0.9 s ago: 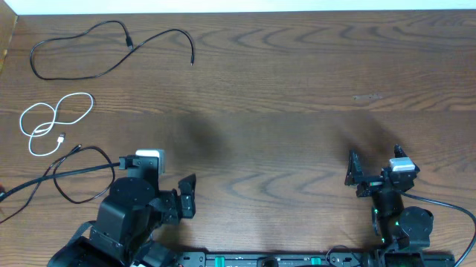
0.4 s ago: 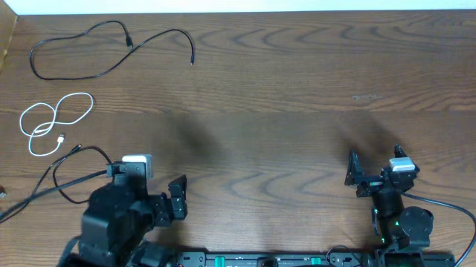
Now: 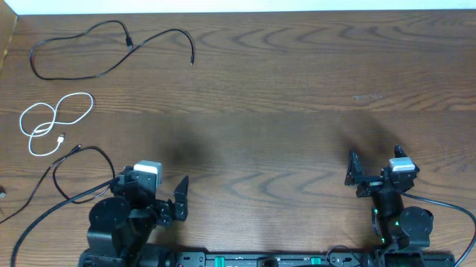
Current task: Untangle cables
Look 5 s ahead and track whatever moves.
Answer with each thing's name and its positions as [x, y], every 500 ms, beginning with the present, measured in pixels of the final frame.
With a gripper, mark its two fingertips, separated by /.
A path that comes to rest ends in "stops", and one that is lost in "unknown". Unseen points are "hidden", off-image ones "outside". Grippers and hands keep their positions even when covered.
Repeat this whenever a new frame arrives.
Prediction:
robot's left gripper: [146, 169]/[188, 177] [150, 156]/[189, 164] [147, 153]/[185, 157] [137, 152]/[174, 149] stops

